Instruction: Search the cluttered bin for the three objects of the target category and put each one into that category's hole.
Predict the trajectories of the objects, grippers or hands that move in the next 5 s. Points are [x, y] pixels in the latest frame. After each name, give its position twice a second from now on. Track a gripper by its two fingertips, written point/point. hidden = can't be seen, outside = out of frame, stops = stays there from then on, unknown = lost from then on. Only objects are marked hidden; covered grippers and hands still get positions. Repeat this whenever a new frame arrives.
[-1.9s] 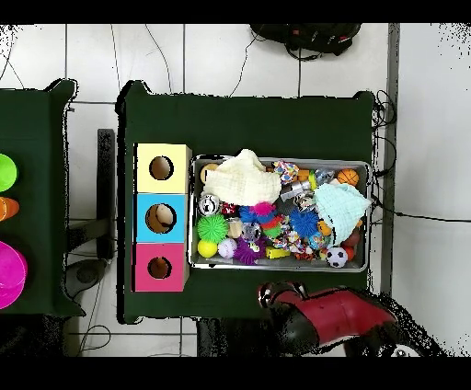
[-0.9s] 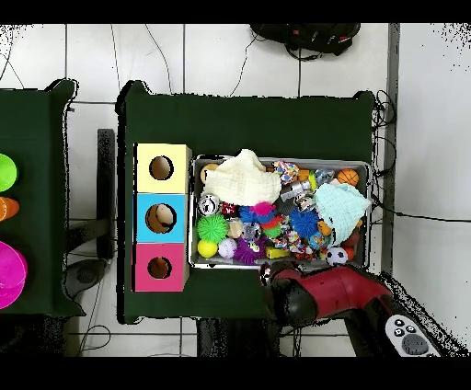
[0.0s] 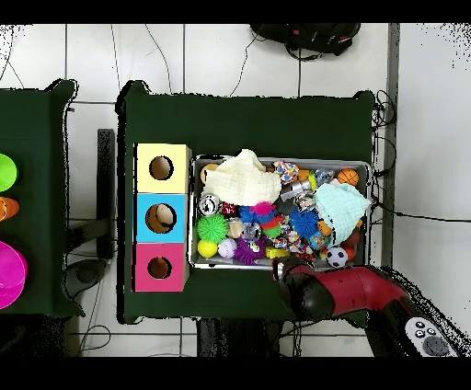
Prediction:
gripper: [282, 259]/[296, 258] [287, 260]/[301, 259] [292, 259]/[306, 257] [282, 254]/[295, 251] [281, 244]/[293, 240] [282, 244]/[294, 240] [282, 243]/[294, 241] [282, 244]/[295, 242] [281, 246]/[294, 246] stops

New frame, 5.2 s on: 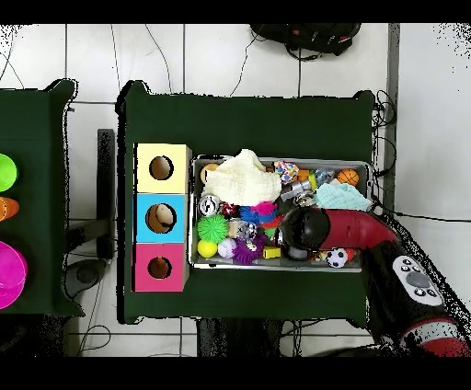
colorful patterned cloth: hidden hidden hidden hidden [291, 237] [274, 233] [265, 232] [268, 233] [268, 236] stops
gray patterned toy: [247, 230] [247, 230] [247, 230] [247, 230] [247, 230] [238, 229] [233, 228] stops
gripper: [283, 243]/[297, 245] [300, 241]/[314, 244] [300, 235]/[315, 237] [291, 235]/[306, 237] [281, 239]/[295, 240] [257, 241]/[272, 240] [251, 235]/[251, 235] [261, 235]/[261, 235] [267, 237]/[267, 237] [258, 239]/[272, 239] [257, 241]/[271, 242]

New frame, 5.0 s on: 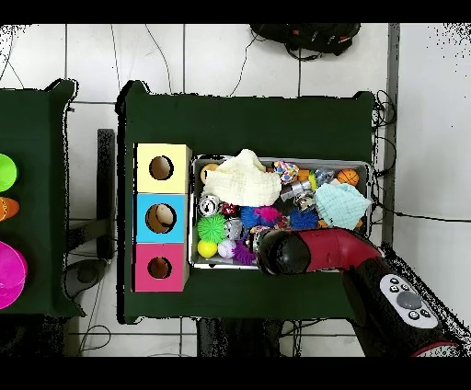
gripper: [257, 240]/[271, 241] [258, 247]/[272, 249] [262, 243]/[276, 245] [268, 234]/[282, 236] [280, 223]/[294, 226] [301, 225]/[315, 229] [319, 250]/[334, 255] [308, 266]/[323, 269] [289, 271]/[304, 273] [289, 276]/[304, 277] [292, 272]/[306, 274]

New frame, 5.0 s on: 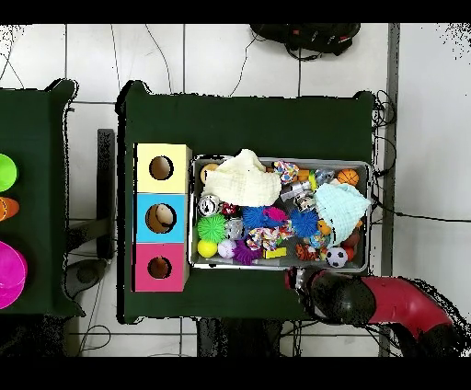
orange tiger-striped toy: [307, 252] [307, 252] [307, 252] [307, 252] [307, 252] [307, 252] [307, 252] [305, 252] [316, 244] stops
small soccer ball: [337, 257] [337, 257] hidden hidden [337, 257] [337, 257] [337, 257] [337, 257] [339, 244] stops
gripper: [292, 272]/[306, 274] [295, 260]/[309, 263] [298, 244]/[312, 246] [301, 239]/[315, 241] [308, 256]/[322, 257] [304, 264]/[317, 262] [303, 265]/[316, 263] [298, 260]/[312, 258] [308, 241]/[321, 241] [312, 237]/[325, 238] [312, 237]/[324, 238]

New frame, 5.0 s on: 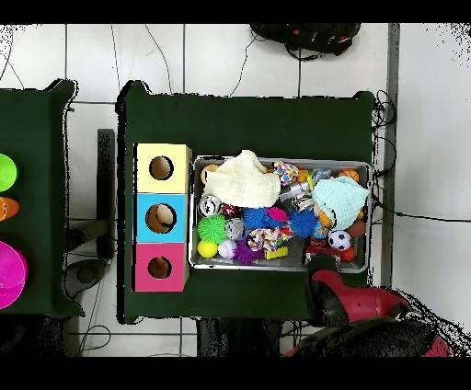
gripper: [312, 237]/[324, 238] [313, 237]/[326, 238] [317, 241]/[320, 242] [316, 253]/[316, 253] [317, 253]/[317, 253] [330, 260]/[330, 260] [340, 261]/[340, 261] [328, 268]/[328, 268] [288, 272]/[288, 272] [264, 294]/[264, 294] [257, 313]/[257, 313]

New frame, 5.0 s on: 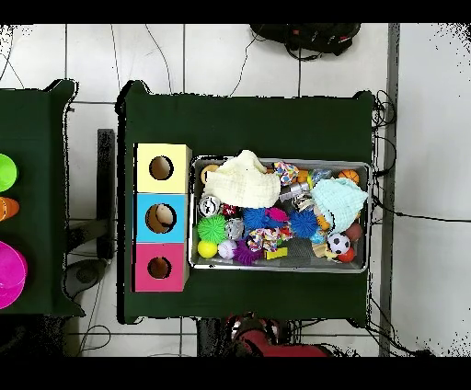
gripper: [257, 313]/[257, 313] [224, 324]/[224, 324] [214, 337]/[214, 337] [212, 338]/[212, 338] [202, 340]/[202, 340] [200, 333]/[200, 333] [197, 329]/[197, 329] [187, 318]/[187, 318] [179, 312]/[179, 312] [172, 300]/[172, 300] [167, 294]/[167, 294]

